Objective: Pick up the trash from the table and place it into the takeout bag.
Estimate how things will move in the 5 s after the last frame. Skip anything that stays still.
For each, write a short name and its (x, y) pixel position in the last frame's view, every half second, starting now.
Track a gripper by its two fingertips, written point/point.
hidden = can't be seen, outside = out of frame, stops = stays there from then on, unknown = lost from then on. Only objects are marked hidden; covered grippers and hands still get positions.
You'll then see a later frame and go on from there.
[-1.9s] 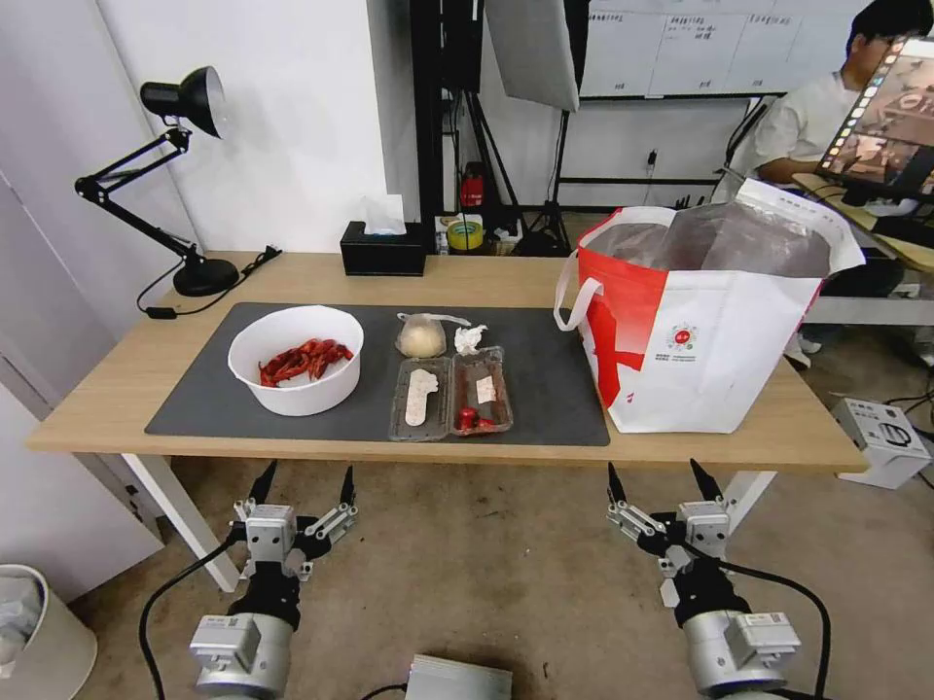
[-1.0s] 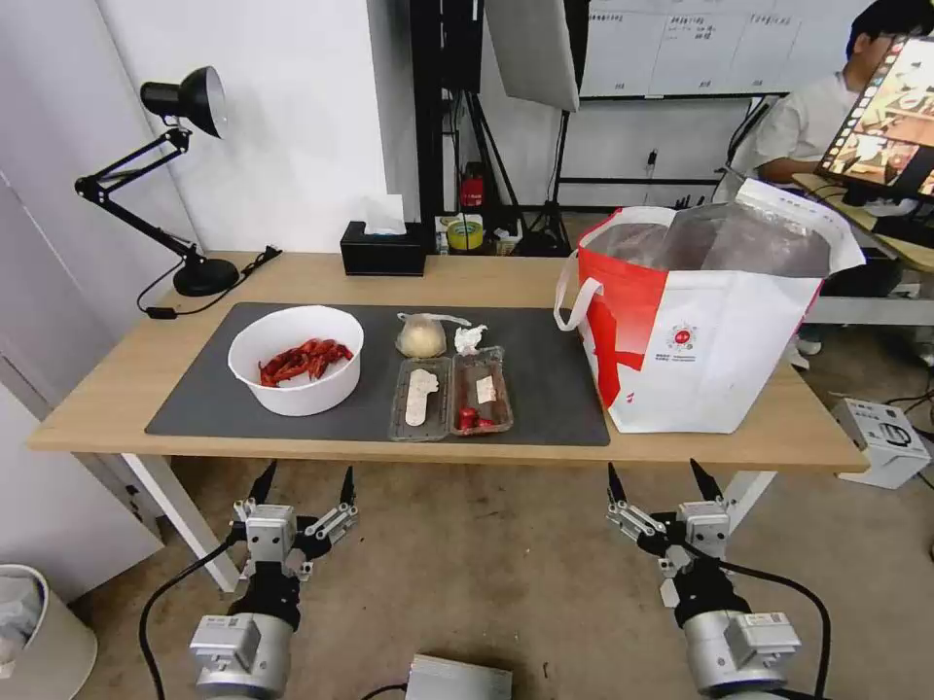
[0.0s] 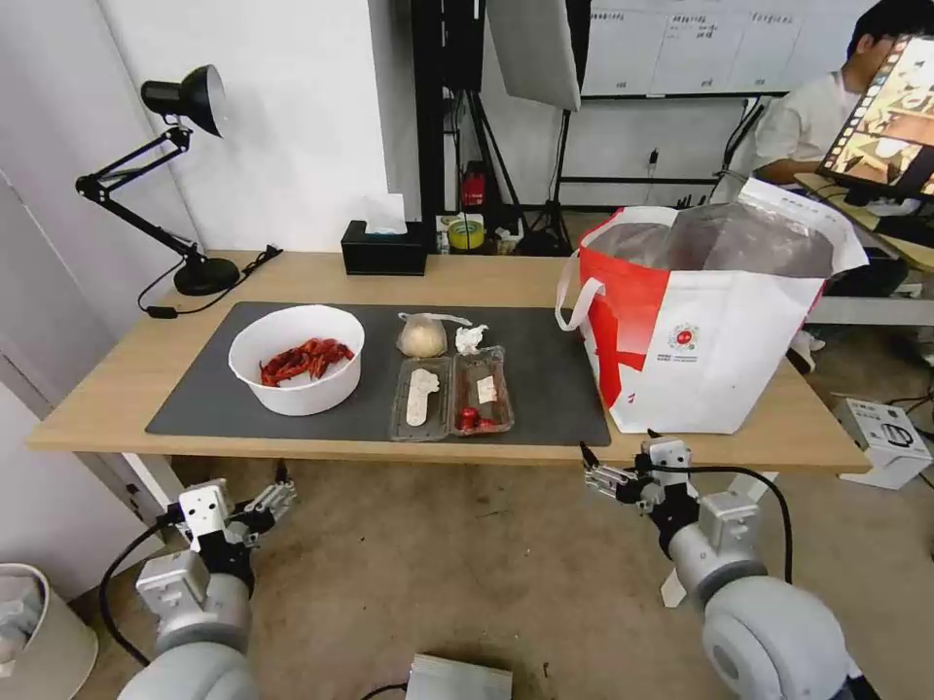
robot's left gripper: (204, 484)/(281, 463) (185, 495)/(263, 469) (183, 505)/(262, 479) (195, 499)/(272, 475) (232, 480)/(303, 464) (282, 463)/(346, 454) (281, 462)/(344, 454) (277, 460)/(341, 452) (271, 455)/(336, 446) (264, 449)/(329, 440) (271, 448)/(334, 435)
robot's right gripper: (648, 444)/(581, 454) (636, 443)/(572, 459) (631, 444)/(567, 458) (624, 447)/(560, 460) (622, 447)/(559, 460) (621, 448)/(558, 460) (621, 452)/(558, 464) (621, 457)/(558, 470) (609, 451)/(548, 466) (607, 446)/(545, 463) (602, 446)/(540, 462)

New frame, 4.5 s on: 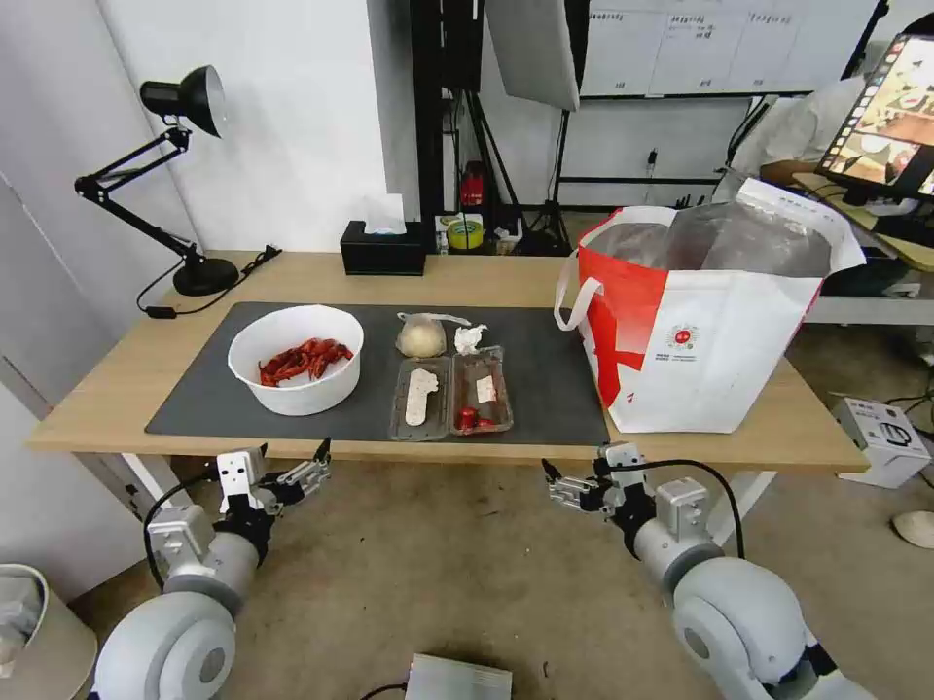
robot's left gripper: (264, 449)/(329, 440) (271, 448)/(334, 435) (312, 455)/(365, 436) (379, 454)/(414, 417) (412, 459)/(442, 415) (427, 451)/(456, 407) (436, 448)/(466, 404) (437, 444)/(465, 400) (434, 444)/(463, 399) (428, 443)/(456, 398) (424, 439)/(450, 393)

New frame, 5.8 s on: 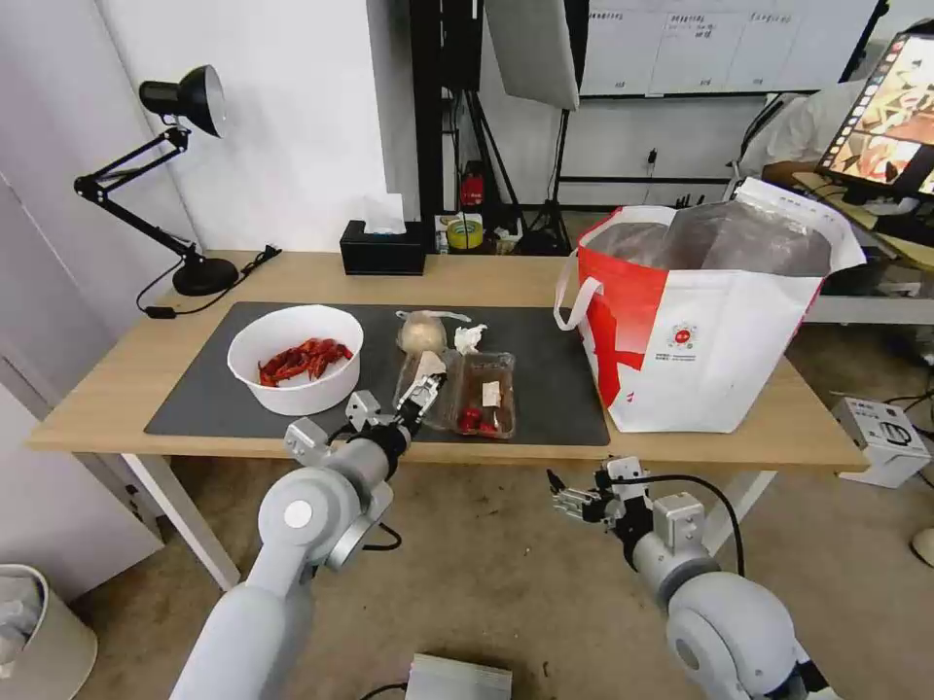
clear plastic clamshell box: (457, 394) (466, 392) (473, 389) (483, 390) stops
robot's left gripper: (421, 423)/(445, 375) (418, 399)/(442, 351) (435, 384)/(460, 337) (468, 383)/(502, 340) (449, 353)/(498, 341) (476, 363)/(490, 369) (484, 388)/(485, 388) (477, 398)/(477, 398) stops
robot's right gripper: (612, 460)/(550, 474) (613, 461)/(551, 475) (617, 461)/(555, 475) (628, 460)/(564, 473) (629, 458)/(565, 471) (624, 439)/(562, 449) (609, 413)/(552, 411) (587, 382)/(541, 363) (562, 378)/(522, 351) (541, 385)/(500, 358) (525, 390)/(485, 361)

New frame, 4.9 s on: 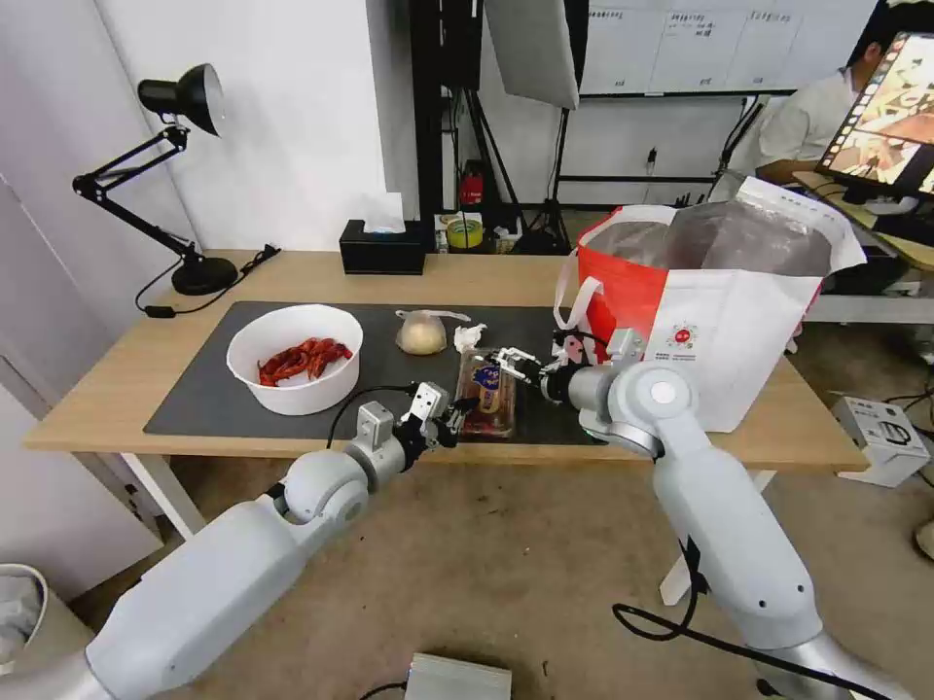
clear plastic clamshell box: (485, 394) (485, 394) (485, 394) (484, 394) (482, 395) (480, 395) (476, 393) (477, 357) (544, 256) (618, 172) (695, 172)
robot's left gripper: (478, 400)/(478, 400) (478, 399)/(478, 399) (478, 399)/(478, 399) (479, 397)/(479, 398) (480, 395)/(480, 395) (477, 393)/(477, 393) (435, 386)/(435, 386) (369, 414)/(392, 422) (324, 409)/(378, 423) (319, 410)/(376, 423) (330, 412)/(385, 426)
robot's right gripper: (528, 388)/(488, 358) (516, 391)/(476, 362) (506, 396)/(465, 367) (503, 398)/(465, 372) (491, 399)/(477, 389) (488, 398)/(487, 397) (486, 392)/(486, 391) (482, 350)/(482, 350) (525, 222)/(524, 221) (654, 153)/(653, 152) (721, 160)/(721, 160)

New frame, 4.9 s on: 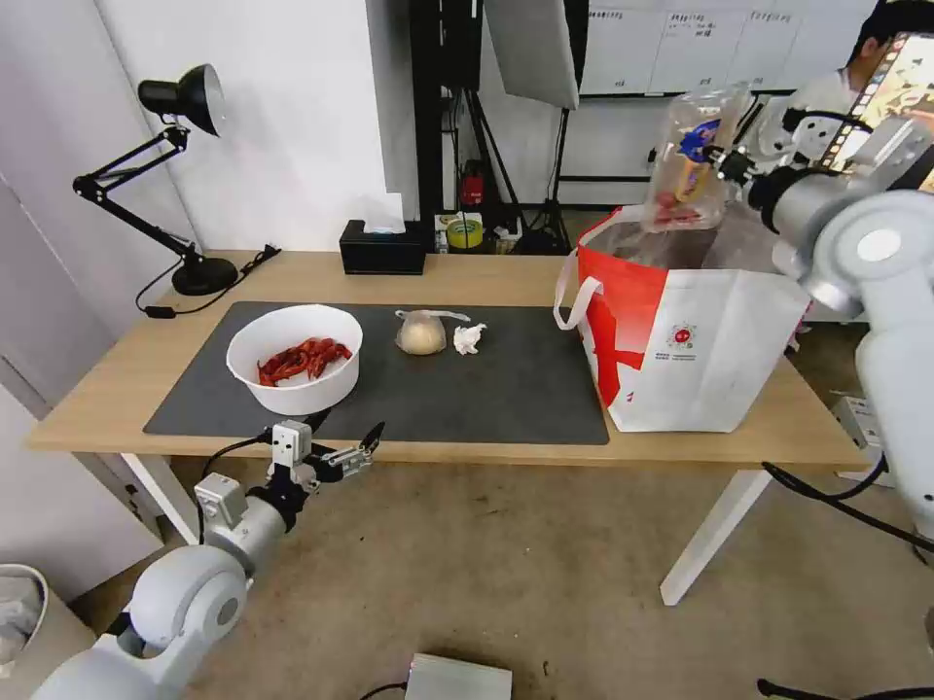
clear plastic clamshell box: (695, 160) (698, 206) (671, 242) hidden hidden hidden hidden hidden hidden hidden hidden
robot's left gripper: (328, 411)/(384, 425) (332, 415)/(387, 429) (334, 417)/(389, 431) (338, 416)/(394, 430) (336, 414)/(392, 429) (337, 410)/(393, 425) (316, 403)/(373, 416) (285, 408)/(345, 417) (260, 423)/(323, 423) stops
robot's right gripper: (716, 151)/(715, 151) (711, 194)/(711, 194) (685, 232)/(684, 232) (698, 249)/(695, 246) (701, 256)/(672, 233) (665, 202)/(607, 201) (612, 296)/(557, 320) (603, 379)/(546, 401) (624, 401)/(565, 415) (645, 425)/(584, 433) (647, 426)/(586, 434)

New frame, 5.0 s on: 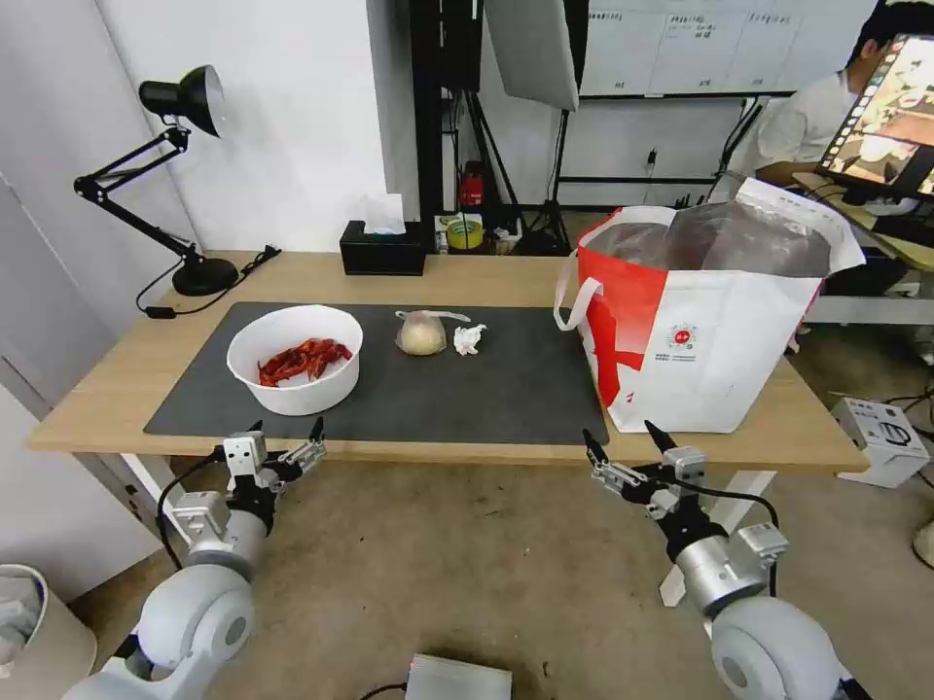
robot's right gripper: (647, 426)/(586, 434) (645, 429)/(583, 438) (648, 428)/(586, 438) (652, 423)/(588, 430) (652, 422)/(589, 428) (607, 395)/(551, 402) (540, 347)/(488, 352) (514, 321)/(463, 324) (503, 327)/(455, 329) (494, 324)/(447, 328) (495, 329)/(449, 337)

